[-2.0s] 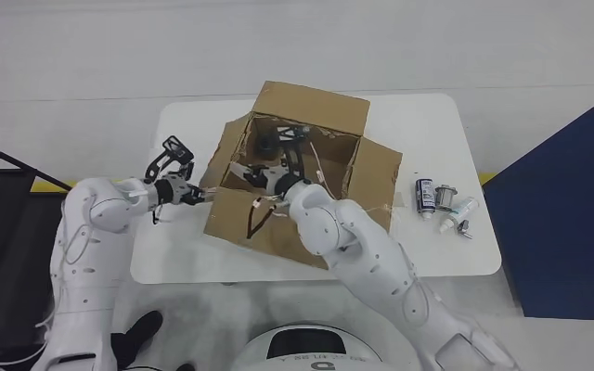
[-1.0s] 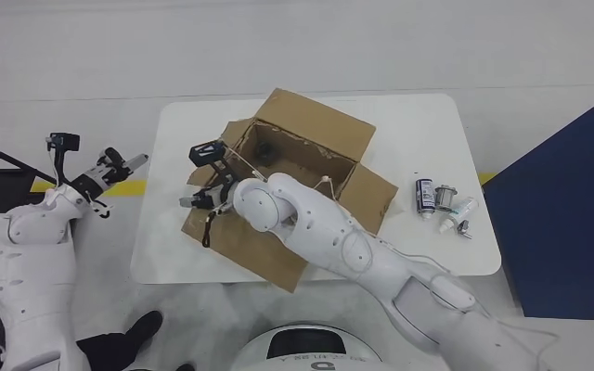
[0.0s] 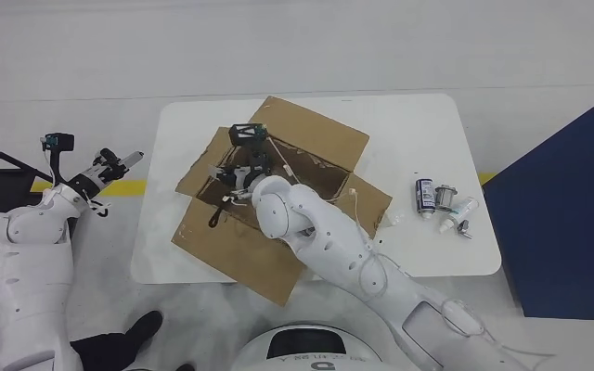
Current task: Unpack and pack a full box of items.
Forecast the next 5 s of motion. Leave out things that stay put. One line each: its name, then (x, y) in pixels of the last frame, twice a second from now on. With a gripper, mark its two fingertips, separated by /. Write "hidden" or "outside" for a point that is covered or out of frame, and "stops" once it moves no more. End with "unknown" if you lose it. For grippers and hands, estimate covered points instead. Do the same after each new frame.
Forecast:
cardboard box: (278, 196) (278, 196) (278, 196) (278, 196) (277, 196) (274, 194) (265, 187) stops
dark metal cylinder: (260, 160) (260, 160) (260, 160) hidden hidden hidden (252, 148) (318, 124) (359, 135) (379, 167) (399, 198)
robot's right gripper: (206, 167)/(260, 161) (243, 156)/(291, 175) (259, 154)/(282, 168) (260, 155)/(281, 167) (263, 166)/(274, 171) (259, 163)/(259, 163) (242, 148)/(242, 148) (351, 132)/(351, 132) (381, 140)/(381, 141) (454, 216)/(455, 216) (440, 225)/(441, 226)

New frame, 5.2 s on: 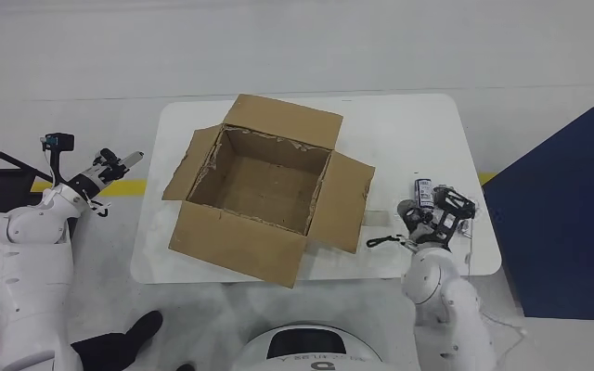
dark metal cylinder: (407, 211) (398, 202) (394, 199) (390, 199) (388, 199) (388, 199) (388, 198) (386, 193) (384, 188) (361, 179) (324, 167)
robot's right gripper: (421, 215)/(422, 215) (405, 199)/(406, 199) (402, 197)/(405, 199) (394, 186)/(412, 195) (384, 137)/(417, 170) (387, 147)/(428, 182) (376, 173)/(424, 200) (379, 181)/(419, 200) (388, 181)/(407, 190) (376, 146)/(393, 160) (362, 112)/(381, 128)

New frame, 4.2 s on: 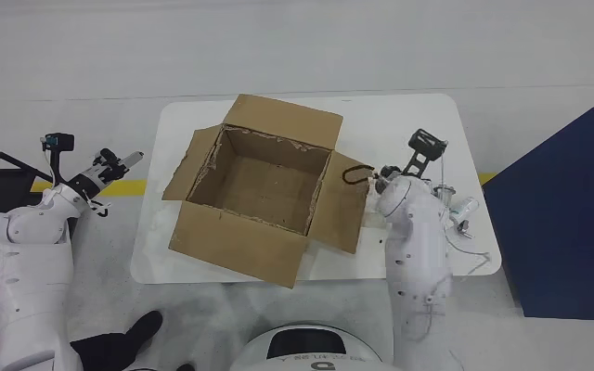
dark metal cylinder: (383, 185) (347, 174) (310, 162) (280, 153) hidden hidden hidden (253, 187) stops
blue spray can: (425, 198) (425, 198) (424, 198) (424, 198) (424, 198) (424, 198) (424, 198) (424, 198) (424, 198) (420, 198) (408, 198)
silver flanged metal cylinder: (444, 198) (444, 198) (444, 198) (444, 198) (444, 198) (444, 198) hidden hidden (444, 198) (439, 196) (426, 192)
white bottle: (459, 213) (459, 213) (459, 213) (459, 213) (459, 213) (459, 213) hidden hidden (459, 213) (455, 210) (443, 205)
robot's right gripper: (390, 169)/(408, 180) (360, 136)/(379, 149) (323, 122)/(346, 132) (281, 142)/(303, 146) (282, 163)/(301, 164) (258, 156)/(301, 163) (342, 133)/(393, 168) (436, 150)/(466, 198) (468, 183)/(482, 229) (463, 189)/(479, 224) (458, 197)/(471, 218)

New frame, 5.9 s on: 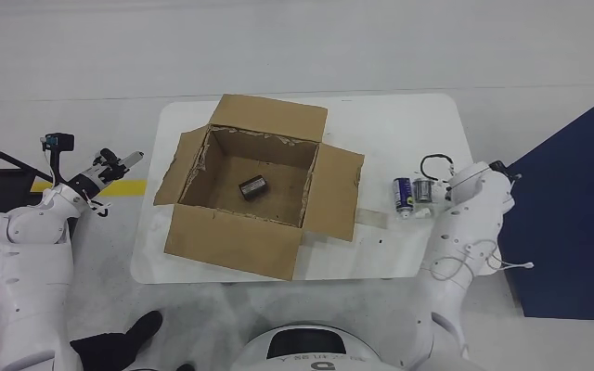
silver flanged metal cylinder: (422, 190) (422, 189) (421, 188) (422, 188) (425, 188) (431, 188) (433, 188) (440, 191) (444, 192) (438, 190) (434, 188)
white bottle: (436, 205) (433, 205) (432, 204) (432, 204) (435, 203) (440, 199) (448, 193) (423, 169) (338, 173) (296, 173) (280, 184)
robot's right gripper: (450, 195)/(463, 214) (443, 194)/(455, 209) (441, 198)/(448, 206) (446, 196)/(453, 205) (453, 195)/(459, 204) (461, 192)/(468, 201) (465, 189)/(471, 198) (442, 149)/(450, 158) (341, 160)/(352, 165) (286, 147)/(297, 151) (274, 161)/(301, 166)

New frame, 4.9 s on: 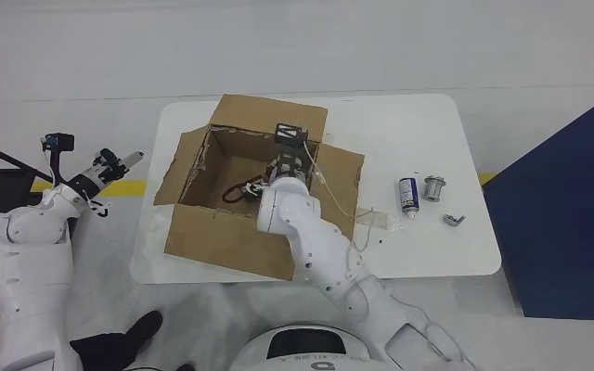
silver flanged metal cylinder: (433, 188) (437, 189) hidden (441, 188) (437, 179) (414, 171) (324, 165) (268, 166) hidden hidden (273, 215)
white bottle: (278, 182) (286, 191) (286, 191) (286, 191) (286, 191) (286, 191) (286, 191) hidden hidden hidden (302, 188)
robot's right gripper: (278, 161)/(296, 164) (289, 136)/(346, 157) (431, 151)/(475, 192) (432, 170)/(464, 199) (437, 178)/(454, 193) (415, 145)/(430, 163) (308, 149)/(333, 156) (260, 163)/(286, 164) (246, 167)/(296, 169) (311, 144)/(368, 163) (377, 167)/(425, 192)

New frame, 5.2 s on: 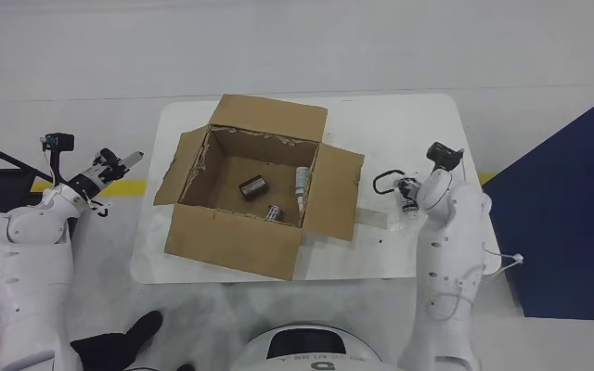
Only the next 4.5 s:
blue spray can: (409, 198) (408, 199) (405, 186) (359, 164) (287, 162) (276, 171) (275, 177) stops
robot's right gripper: (392, 181)/(438, 206) (403, 192)/(424, 203) (408, 187)/(420, 196) (363, 161)/(375, 167) (267, 159)/(284, 160) (266, 166)/(294, 168) (285, 141)/(343, 156) (430, 157)/(468, 200) (440, 191)/(471, 232) (448, 207)/(462, 225)

